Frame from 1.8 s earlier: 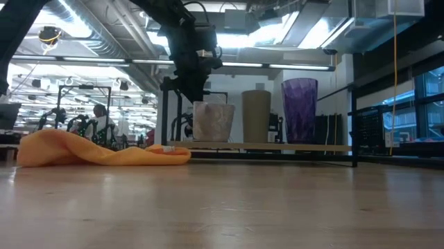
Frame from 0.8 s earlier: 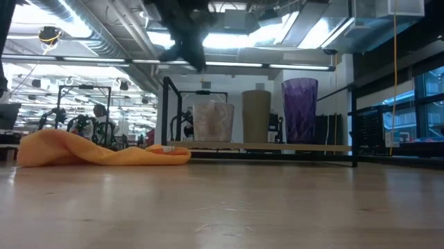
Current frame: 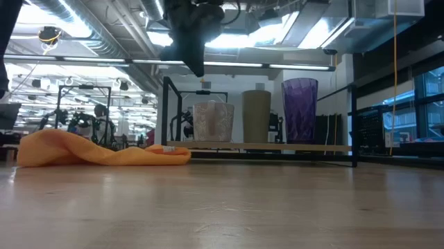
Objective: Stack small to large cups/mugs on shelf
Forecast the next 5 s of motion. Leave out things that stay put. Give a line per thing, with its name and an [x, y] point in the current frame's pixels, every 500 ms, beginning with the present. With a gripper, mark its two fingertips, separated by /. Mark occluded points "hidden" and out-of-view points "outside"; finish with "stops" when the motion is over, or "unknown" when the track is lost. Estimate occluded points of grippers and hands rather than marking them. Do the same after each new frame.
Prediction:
robot's left gripper: [199, 77]/[199, 77] [196, 94]/[196, 94] [199, 102]/[199, 102] [206, 101]/[206, 101] [206, 101]/[206, 101] [196, 111]/[196, 111] [203, 110]/[203, 110] [201, 107]/[201, 107] [202, 101]/[202, 101] [201, 92]/[201, 92] [206, 88]/[206, 88]

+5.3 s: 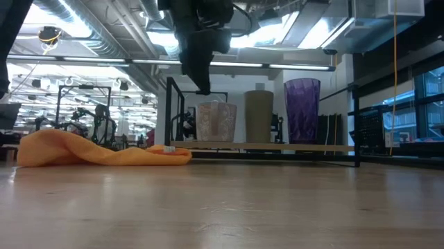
robot's left gripper: [206, 96]/[206, 96] [208, 96]/[208, 96] [208, 99]/[208, 99] [208, 99]/[208, 99] [209, 108]/[209, 108] [199, 104]/[199, 104] [212, 23]/[212, 23] outside outside outside outside

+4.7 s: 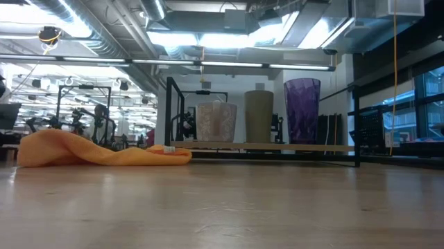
robot's left gripper: outside outside outside [120, 25]/[120, 25] [120, 58]/[120, 58] [114, 83]/[114, 83] [109, 94]/[109, 94] stops
robot's right gripper: outside outside outside outside outside outside [412, 19]/[397, 27] [411, 31]/[396, 38] stops

